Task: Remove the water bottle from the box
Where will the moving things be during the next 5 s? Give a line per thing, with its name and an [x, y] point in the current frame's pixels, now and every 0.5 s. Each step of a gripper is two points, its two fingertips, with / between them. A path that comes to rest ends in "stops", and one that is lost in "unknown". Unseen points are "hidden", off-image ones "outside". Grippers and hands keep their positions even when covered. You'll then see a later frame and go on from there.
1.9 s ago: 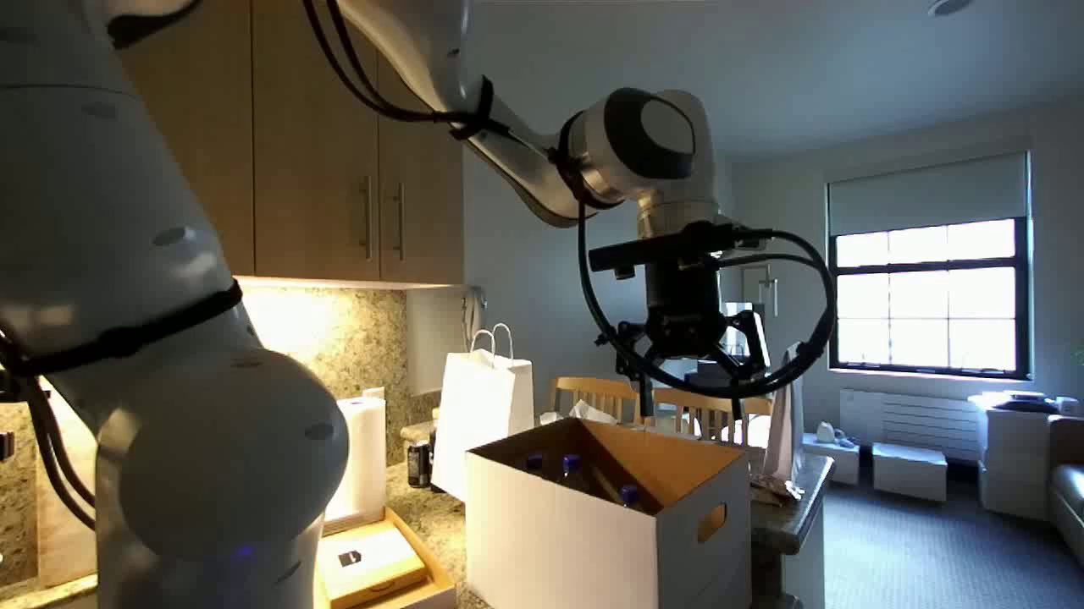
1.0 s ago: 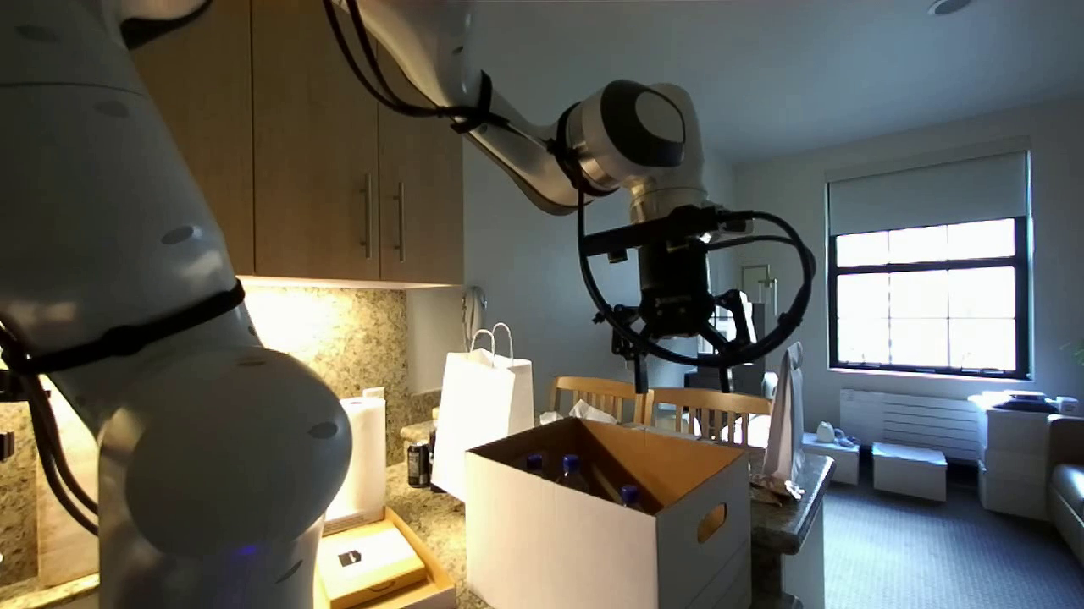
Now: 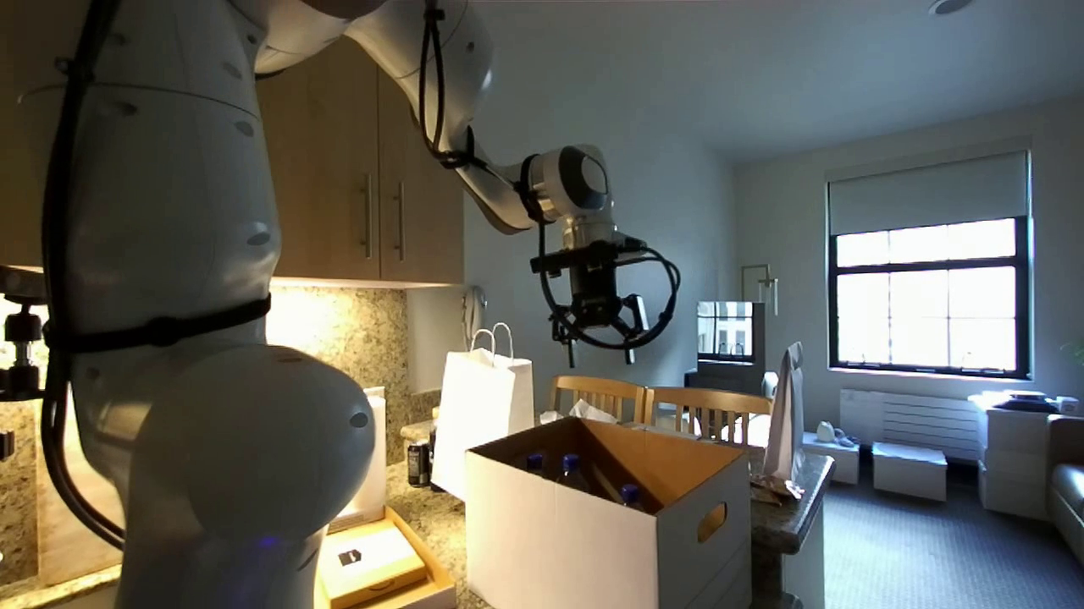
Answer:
Fiji water bottle with blue cap: [571, 513] [571, 513] [571, 513] [571, 513] [571, 513] [571, 513] [571, 513] [569, 513] [567, 512] [565, 495] [554, 410]
gripper: [629, 365]/[578, 369] [580, 375]/[541, 369] [580, 377]/[541, 371] [590, 401]/[555, 391] [584, 450]/[554, 437] [593, 470]/[564, 456] [589, 473]/[572, 464] [579, 469]/[569, 465] [574, 471]/[563, 467] [573, 460]/[563, 455] [567, 369]/[555, 370]

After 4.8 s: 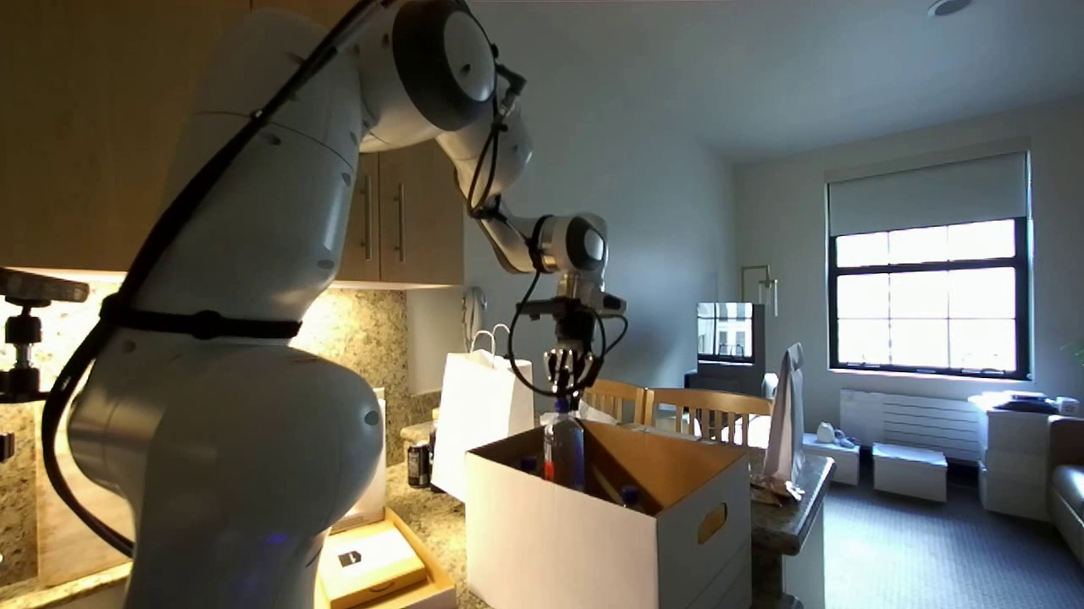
Fiji water bottle with blue cap: [564, 453] [539, 344] [502, 341] [465, 346] [440, 383] [418, 431] [396, 484] [354, 506] stops
gripper: [573, 413]/[562, 410] [541, 296]/[527, 300] [487, 253]/[472, 257] [468, 298]/[452, 301] [437, 345]/[422, 347] [429, 389]/[413, 390] [406, 440]/[390, 441] [358, 464]/[340, 466] [354, 473]/[336, 477] [363, 475]/[324, 483] [367, 437]/[321, 447]

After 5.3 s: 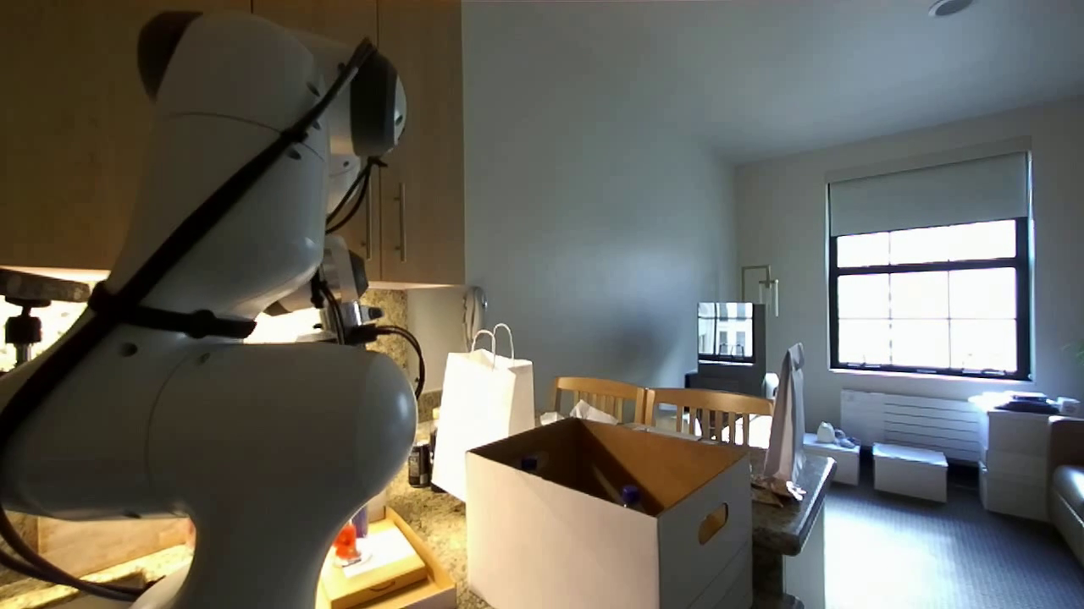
Fiji water bottle with blue cap: [532, 513] [532, 513] [532, 513] [532, 513] [532, 513] [532, 513] [532, 513] [532, 513] [533, 511] [543, 491] [526, 441]
gripper: [381, 405]/[336, 415] [452, 347]/[411, 353] [555, 317]/[514, 321] [593, 348]/[553, 343] [571, 400]/[540, 386] [560, 442]/[534, 424] [548, 465]/[525, 445] [541, 478]/[526, 460] [537, 476]/[529, 467] [544, 466]/[536, 458] [547, 389]/[536, 385]

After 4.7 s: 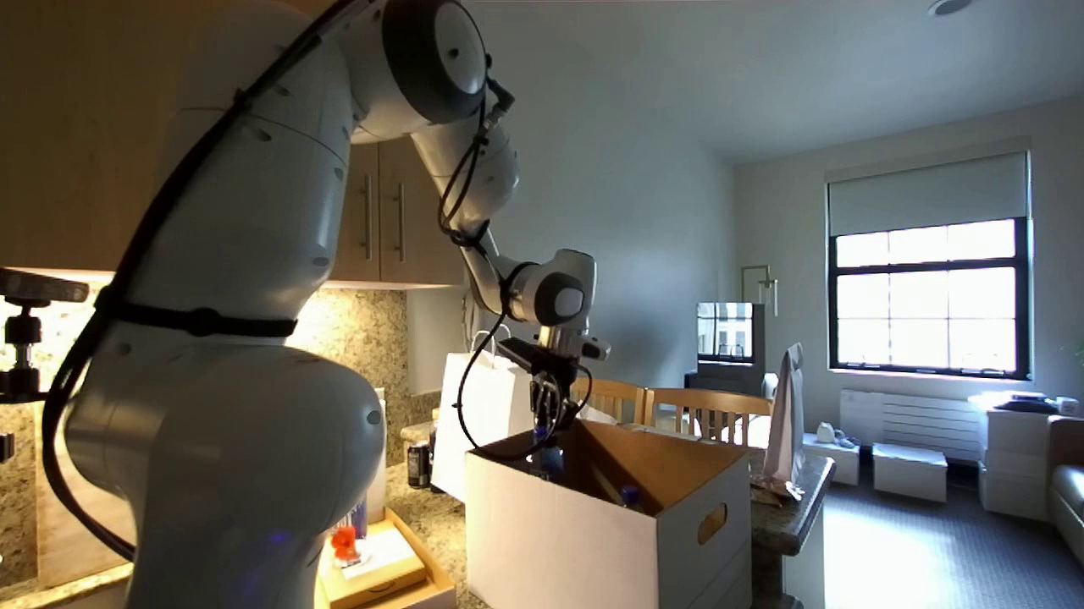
Fiji water bottle with blue cap: [547, 482] [516, 421] [485, 359] [453, 373] [421, 435] [386, 493] [363, 535] [359, 557] [364, 570] [366, 578] [366, 580]
gripper: [549, 447]/[541, 439] [538, 354]/[527, 351] [489, 286]/[474, 288] [458, 331]/[440, 334] [422, 397]/[403, 402] [387, 458]/[368, 461] [369, 503]/[349, 502] [369, 510]/[350, 508] [378, 520]/[358, 519] [389, 526]/[359, 523] [403, 495]/[353, 486]

